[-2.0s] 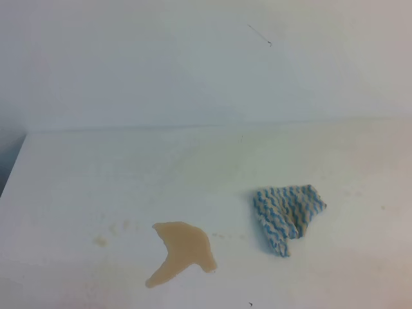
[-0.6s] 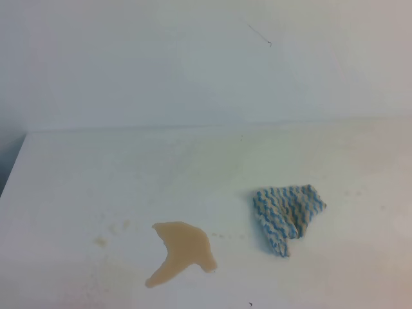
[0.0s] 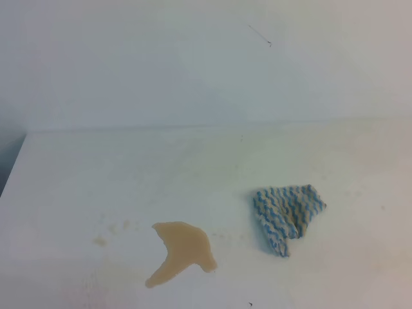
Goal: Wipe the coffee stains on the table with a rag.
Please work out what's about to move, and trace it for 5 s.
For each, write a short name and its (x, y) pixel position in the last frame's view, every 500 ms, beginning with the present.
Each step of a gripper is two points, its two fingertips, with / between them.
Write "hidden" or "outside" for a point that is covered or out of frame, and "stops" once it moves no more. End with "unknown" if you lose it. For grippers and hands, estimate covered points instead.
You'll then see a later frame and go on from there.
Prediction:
blue and white zigzag rag: (287, 214) (287, 214) (287, 214) (287, 214) (287, 214) (287, 214) (287, 214) (287, 215) (263, 215) (151, 209) (134, 269)
black robot gripper: outside outside outside outside outside (376, 204)/(377, 217) (300, 206)/(305, 216) (264, 207)/(280, 222) (244, 220)/(262, 230) (168, 194)/(173, 204) (129, 259)/(136, 270)

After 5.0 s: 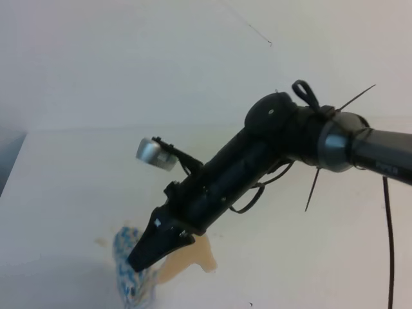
blue and white zigzag rag: (134, 269) (161, 278) (175, 256) (189, 234) (136, 184) (142, 213) (187, 201) (236, 173) (265, 152) (315, 190) (307, 212)
black robot gripper: (129, 259)/(136, 270) (164, 255)/(171, 265) (177, 230)/(183, 239) (190, 205)/(195, 214) (137, 152)/(142, 162) (145, 199)/(150, 208) (190, 188)/(195, 196) (239, 156)/(245, 164) (277, 130)/(283, 138) (323, 158)/(332, 172) (313, 155)/(318, 178)

